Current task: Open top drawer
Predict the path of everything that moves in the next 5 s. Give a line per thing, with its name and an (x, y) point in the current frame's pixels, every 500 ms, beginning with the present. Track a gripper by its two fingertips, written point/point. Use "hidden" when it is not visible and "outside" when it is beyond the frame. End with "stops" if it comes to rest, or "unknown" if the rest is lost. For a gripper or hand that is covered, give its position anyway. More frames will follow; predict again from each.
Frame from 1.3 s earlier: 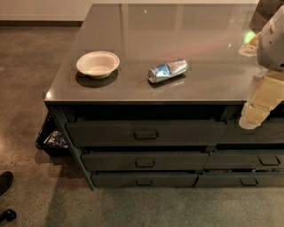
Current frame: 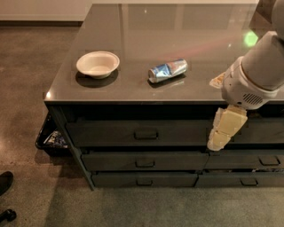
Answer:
robot gripper with yellow fingers: (210, 83)/(213, 148) (190, 100)/(191, 160) (177, 111)/(178, 168) (169, 117)/(170, 173) (167, 120)/(167, 174) (165, 121)/(163, 174) (163, 119)/(159, 169) (160, 117)/(156, 166) (158, 117)/(155, 166) (157, 120)/(159, 170) (157, 121)/(160, 172)

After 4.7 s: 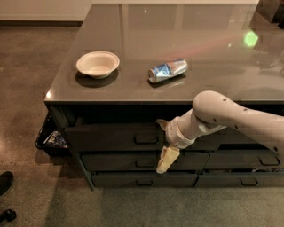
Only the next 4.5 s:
dark gray drawer: (146, 134) (146, 136) (146, 143) (147, 147) (147, 151) (147, 152) (147, 152) (147, 152) (147, 153) (147, 156)
robot gripper with yellow fingers: (157, 121)/(160, 172) (157, 124)/(160, 175) (157, 135)/(161, 186) (157, 145)/(163, 203) (158, 156)/(166, 219) (157, 153)/(165, 215) (154, 145)/(164, 205) (149, 152)/(160, 212) (150, 153)/(161, 213) (150, 160)/(163, 223)

